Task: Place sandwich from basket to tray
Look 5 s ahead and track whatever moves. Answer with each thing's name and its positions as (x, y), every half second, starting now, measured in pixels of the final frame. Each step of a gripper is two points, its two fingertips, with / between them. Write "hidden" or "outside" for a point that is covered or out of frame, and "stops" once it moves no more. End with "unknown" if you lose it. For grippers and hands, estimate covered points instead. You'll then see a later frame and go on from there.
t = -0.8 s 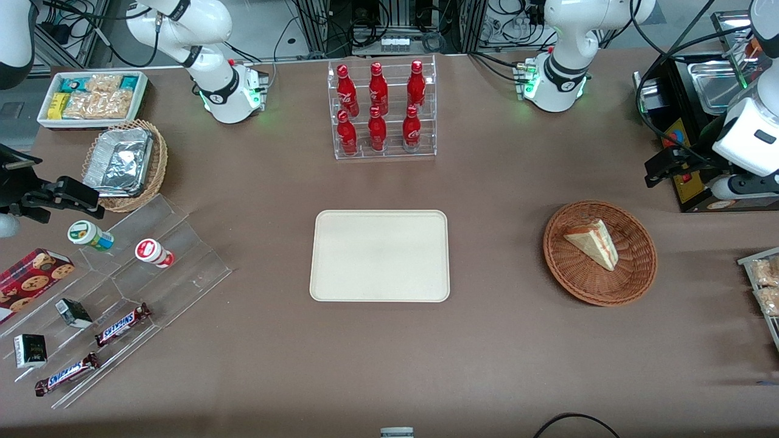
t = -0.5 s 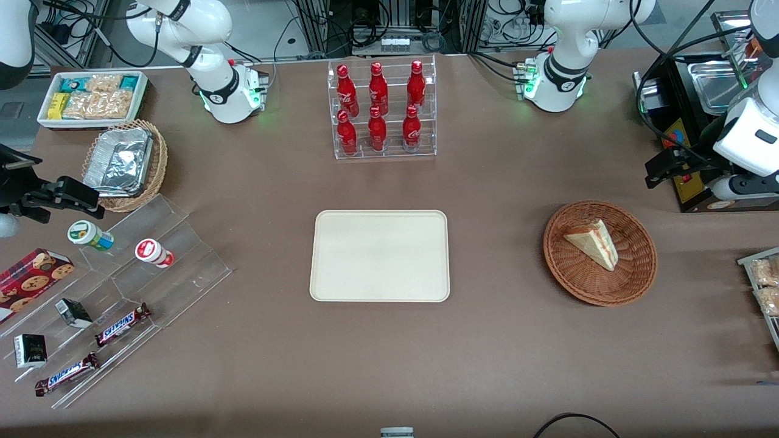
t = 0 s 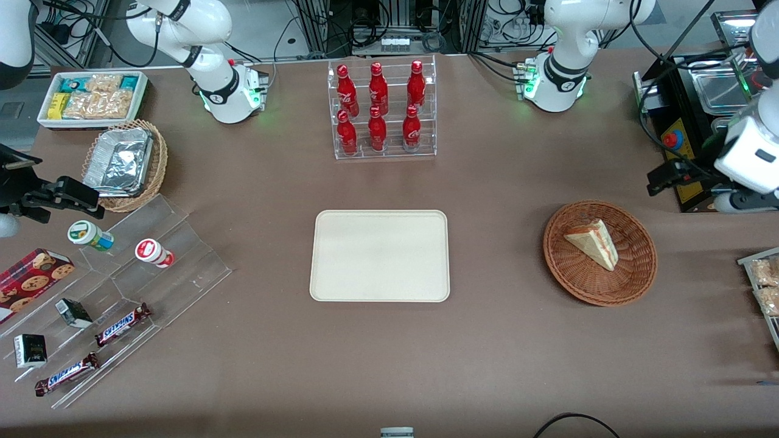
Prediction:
triangular sandwich: (593, 243) (593, 243) (593, 243) (593, 243) (593, 243) (593, 246) (591, 245) (559, 244) (483, 253) (438, 250) (422, 250)
gripper: (652, 191)/(700, 185) (661, 215)/(704, 204) (648, 238)/(680, 218) (617, 254)/(636, 228) (599, 250)/(617, 226) (580, 247)/(595, 227) (586, 240)/(591, 233) (548, 221)/(556, 217) (472, 230)/(480, 228) (427, 225)/(433, 225) (421, 234)/(429, 235)

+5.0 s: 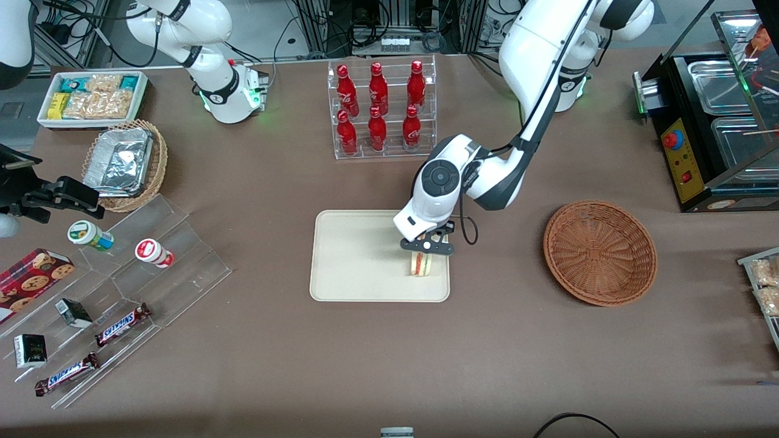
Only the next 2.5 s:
gripper: (421, 235)/(428, 235) (419, 236)/(430, 237) (410, 240)/(442, 239) (468, 243)/(505, 235) (531, 243)/(570, 233) (599, 221)/(642, 214)

